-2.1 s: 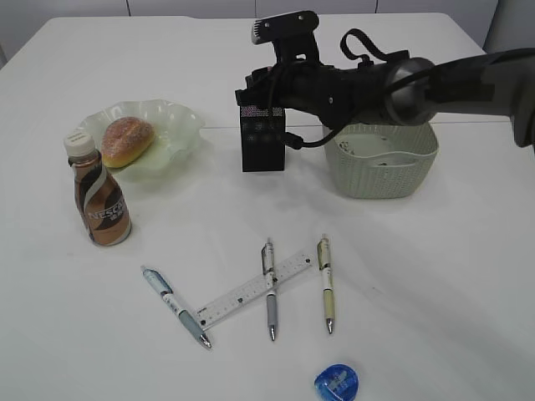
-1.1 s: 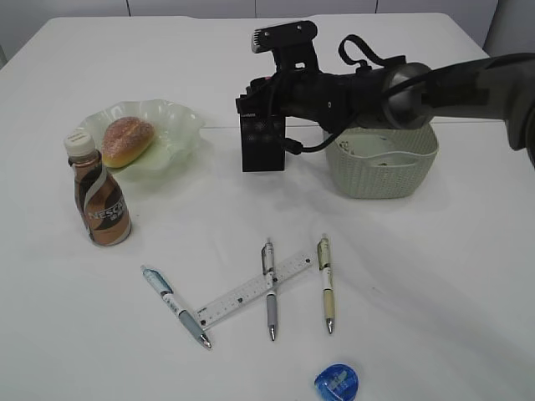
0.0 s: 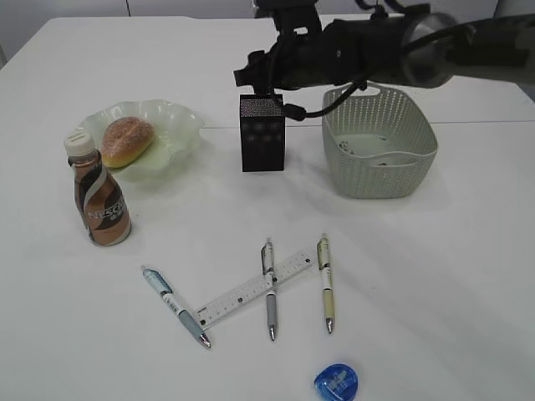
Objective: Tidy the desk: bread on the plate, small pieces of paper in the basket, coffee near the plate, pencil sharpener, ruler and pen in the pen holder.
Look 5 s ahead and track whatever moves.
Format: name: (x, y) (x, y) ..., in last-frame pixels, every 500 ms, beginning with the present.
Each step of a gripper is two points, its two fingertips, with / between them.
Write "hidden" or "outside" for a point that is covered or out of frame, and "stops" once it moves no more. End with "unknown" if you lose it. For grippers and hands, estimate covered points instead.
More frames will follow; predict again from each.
robot's right gripper: (255, 79)/(282, 72) (264, 61)/(295, 57) (292, 93)/(325, 88) (297, 102)/(332, 97) (296, 89)/(333, 87) (332, 74)/(376, 78) (408, 187)/(461, 193) (416, 296)/(475, 307) (381, 282)/(437, 297) (363, 287)/(424, 309) (351, 342)/(409, 334)

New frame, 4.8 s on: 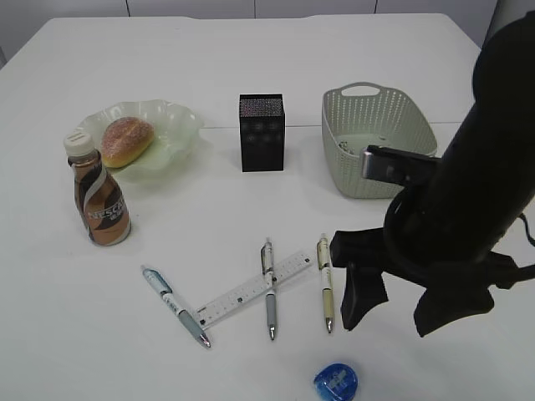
blue pencil sharpener: (336, 383) (336, 383) (336, 383) (336, 383) (336, 383) (336, 383) (336, 383) (336, 383) (338, 384) (339, 385) (332, 362)
robot's right gripper: (352, 319)/(418, 328) (354, 364)/(403, 346) (338, 354)/(385, 337) (337, 369)/(378, 337) (323, 384)/(365, 356) (322, 399)/(364, 372) outside/(364, 376) outside/(364, 379) outside/(364, 379) outside/(357, 383) outside/(362, 386)

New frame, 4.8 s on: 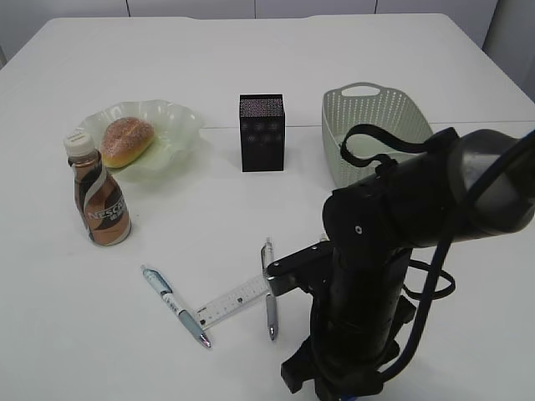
blue pencil sharpener: (339, 385) (324, 337) (310, 262) (291, 159) (272, 56) (264, 29) (254, 41) (264, 53) (265, 68) (264, 70) (264, 77)
robot's right gripper: outside/(357, 384) (333, 387)/(360, 368) (300, 261)/(325, 242) (248, 100)/(277, 84) (241, 33)/(269, 22) (259, 46)/(283, 38) (253, 53)/(275, 47) (260, 70)/(281, 64) (263, 84)/(283, 79) (261, 79)/(281, 74) (263, 90)/(283, 84)

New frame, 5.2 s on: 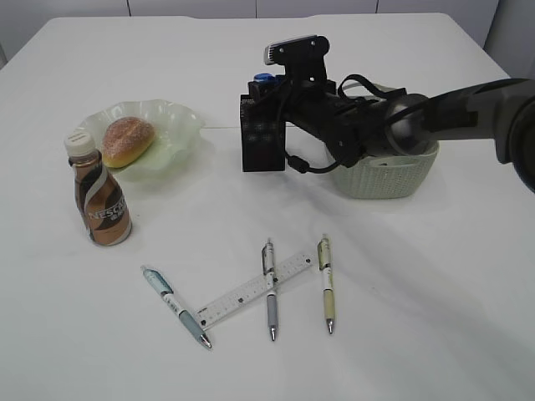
robot's left gripper: outside outside outside outside outside outside outside outside outside (14, 189)/(43, 208) (129, 195)/(159, 224)
robot's right gripper: (263, 90)/(283, 84) (260, 91)/(282, 84) (260, 92)/(284, 84) (260, 87)/(284, 80) (274, 58)/(302, 51) (316, 64)/(349, 60) (340, 93)/(376, 88) (347, 65)/(386, 62) (431, 72)/(477, 66) (522, 187)/outside outside

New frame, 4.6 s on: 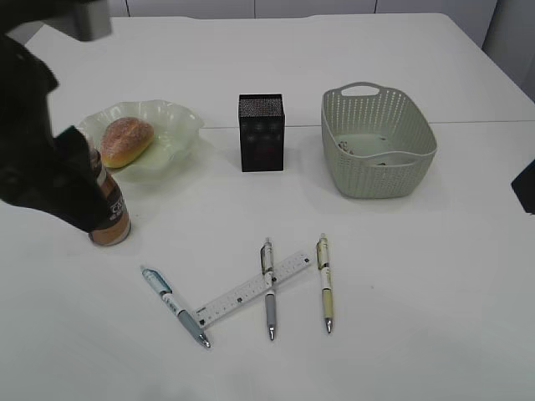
robot's left gripper: (60, 190)/(87, 215) (146, 205)/(174, 235) (194, 252)/(212, 289) (228, 243)/(247, 277) (235, 259)/(255, 292) (239, 268)/(259, 301) (236, 267)/(255, 300) (233, 265)/(252, 297) (235, 271)/(254, 302) (233, 279)/(252, 309) (239, 286)/(247, 300)

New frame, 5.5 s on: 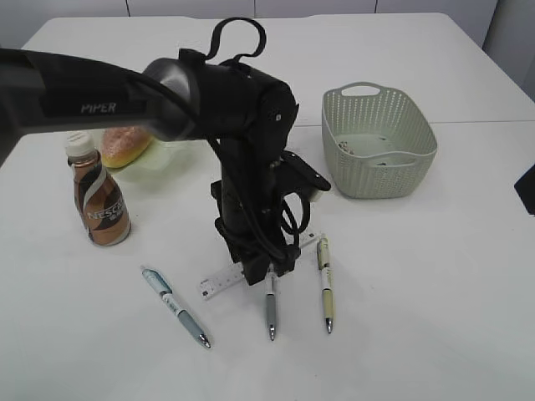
clear plastic ruler: (260, 262) (267, 241) (247, 121) (175, 4) (203, 3) (245, 26) (267, 49) (265, 76) (265, 89) stops
robot's left gripper: (243, 262)/(253, 274) (253, 242)/(266, 253) (231, 134)/(248, 143) outside outside (255, 15)/(272, 20) (258, 35)/(273, 38) (259, 73)/(272, 76) (260, 84)/(273, 87) (264, 85)/(277, 88) (264, 87)/(277, 90)

